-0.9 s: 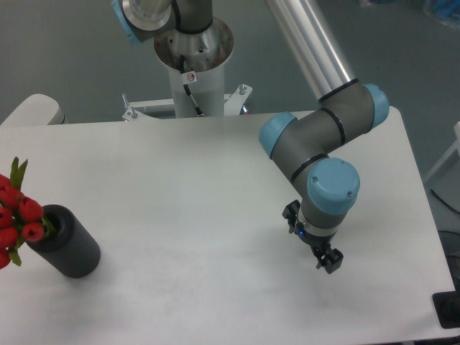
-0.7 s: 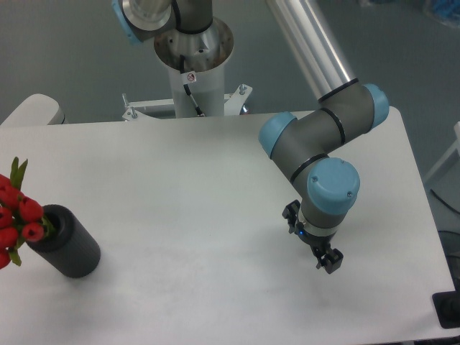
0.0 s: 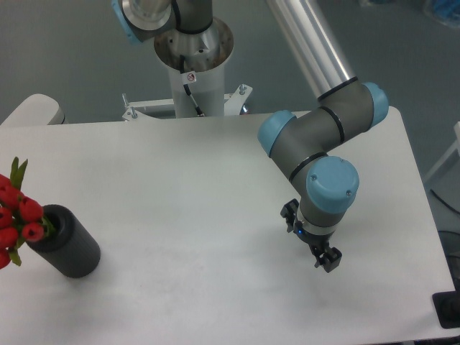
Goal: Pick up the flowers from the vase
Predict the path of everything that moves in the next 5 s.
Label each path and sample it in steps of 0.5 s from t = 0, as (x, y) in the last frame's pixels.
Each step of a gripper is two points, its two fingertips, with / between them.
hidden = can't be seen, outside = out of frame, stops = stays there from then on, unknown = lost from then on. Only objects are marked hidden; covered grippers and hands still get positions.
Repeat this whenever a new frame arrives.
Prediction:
bouquet of red tulips: (17, 218) (17, 218) (17, 218) (17, 218) (17, 218) (17, 218) (15, 217) (17, 218) (14, 215) (13, 217) (15, 206)
gripper: (320, 263)/(294, 231) (280, 257)/(253, 226) (220, 249)/(195, 216) (157, 242)/(133, 205) (112, 241)/(89, 199) (67, 236)/(49, 192) (45, 234)/(31, 189) (37, 242)/(25, 196) (26, 233)/(20, 207) (20, 221)/(19, 216) (19, 215)/(18, 209)

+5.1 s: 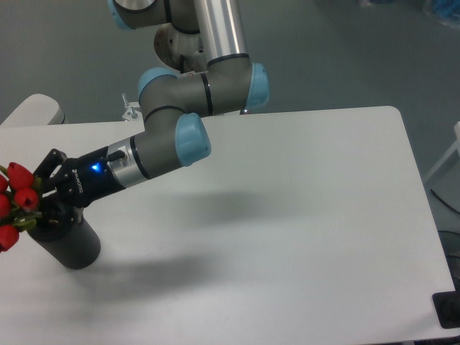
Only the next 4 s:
bouquet of red tulips: (16, 204) (18, 193) (24, 188) (53, 194) (119, 226) (184, 257) (233, 268) (260, 256) (273, 256)
gripper: (18, 211)/(17, 205) (12, 199)/(11, 193) (15, 196)/(13, 188) (56, 196)/(53, 188) (137, 239)/(132, 233) (212, 265)/(207, 261) (249, 256)/(245, 252) (272, 245)/(268, 242) (287, 250)/(284, 246)

